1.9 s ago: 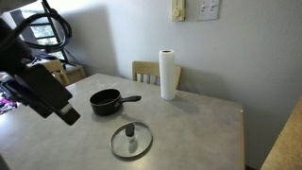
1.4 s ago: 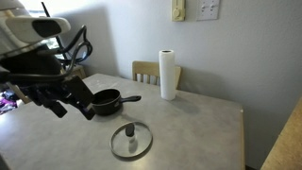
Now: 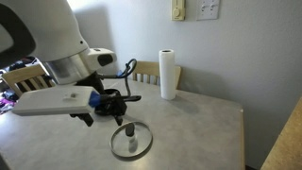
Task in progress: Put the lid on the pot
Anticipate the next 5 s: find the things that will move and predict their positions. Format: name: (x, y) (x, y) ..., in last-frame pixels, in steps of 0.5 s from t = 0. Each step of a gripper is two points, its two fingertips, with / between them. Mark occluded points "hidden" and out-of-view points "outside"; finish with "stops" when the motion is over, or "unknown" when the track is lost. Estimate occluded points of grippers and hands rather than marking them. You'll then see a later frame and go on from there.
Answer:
glass lid with black knob: (131, 139) (131, 139) (131, 139) (131, 139) (131, 139) (132, 138) (132, 138) (133, 137) (136, 120) (129, 106) (115, 96)
gripper: (121, 123)/(93, 125) (127, 132)/(102, 132) (127, 129)/(103, 129) (135, 120)/(113, 121) (143, 127)/(121, 129) (143, 132)/(125, 134) (138, 134)/(129, 135) (137, 133)/(129, 134) (141, 118)/(132, 119) (138, 93)/(130, 96) (123, 84)/(115, 86)

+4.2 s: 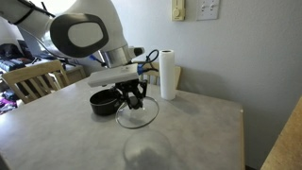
glass lid with black knob: (137, 112) (123, 102) (109, 92) (96, 85) (87, 87) (90, 89) (91, 88) (102, 88) (113, 89) (118, 90) (112, 92)
gripper: (142, 107)/(133, 109) (133, 88)/(125, 91) (116, 82)/(109, 84) (97, 78)/(90, 81) (90, 83)/(83, 85) (93, 84)/(86, 86) (92, 84)/(85, 85) (114, 85)/(108, 87) (128, 87)/(121, 88) (120, 84)/(113, 85) (109, 86)/(103, 88)

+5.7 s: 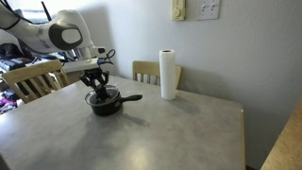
glass lid with black knob: (102, 95) (99, 96) (98, 95) (98, 94) (102, 93) (112, 93) (118, 92) (115, 92) (117, 94) (119, 97) (119, 98)
black saucepan: (108, 102) (108, 102) (108, 102) (108, 102) (109, 102) (113, 102) (119, 100) (117, 101) (119, 101) (121, 104) (121, 104)
gripper: (105, 91)/(98, 92) (102, 91)/(94, 93) (101, 91)/(94, 92) (102, 90)/(95, 91) (102, 89)/(95, 90) (118, 89)/(112, 90) (122, 87)/(116, 88) (118, 88)/(112, 89) (119, 90)/(113, 90) (122, 94)/(116, 94) (123, 92)/(110, 92)

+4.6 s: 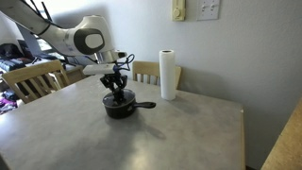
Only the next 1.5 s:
gripper: (122, 94)/(115, 94) (123, 91)/(109, 91) (120, 83)/(105, 83) (113, 74)/(98, 74)

